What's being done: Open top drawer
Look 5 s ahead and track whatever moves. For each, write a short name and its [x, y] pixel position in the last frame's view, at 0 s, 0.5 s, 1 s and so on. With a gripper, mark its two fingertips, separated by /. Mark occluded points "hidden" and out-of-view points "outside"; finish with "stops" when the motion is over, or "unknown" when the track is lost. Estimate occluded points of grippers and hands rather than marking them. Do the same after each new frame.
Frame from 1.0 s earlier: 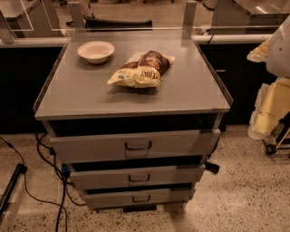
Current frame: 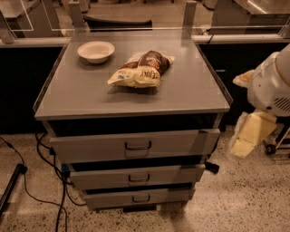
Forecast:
robot gripper: [234, 81]/[233, 156] [224, 96]/[222, 167] [214, 110]/[211, 178] [206, 122]/[199, 185] [200, 128]/[190, 188] [195, 127]/[186, 186] [194, 125]/[186, 184] [194, 123]/[186, 182] [190, 119]/[184, 178] [188, 119]/[183, 174] [187, 119]/[183, 171]

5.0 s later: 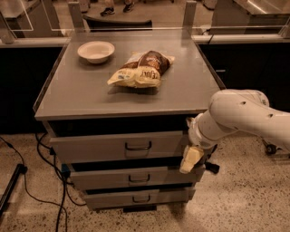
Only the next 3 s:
robot gripper: [187, 119]/[183, 171] [185, 120]/[182, 170] [184, 121]/[182, 169] [182, 122]/[182, 169] [182, 123]/[184, 170] [184, 126]/[187, 173] [185, 130]/[191, 180]

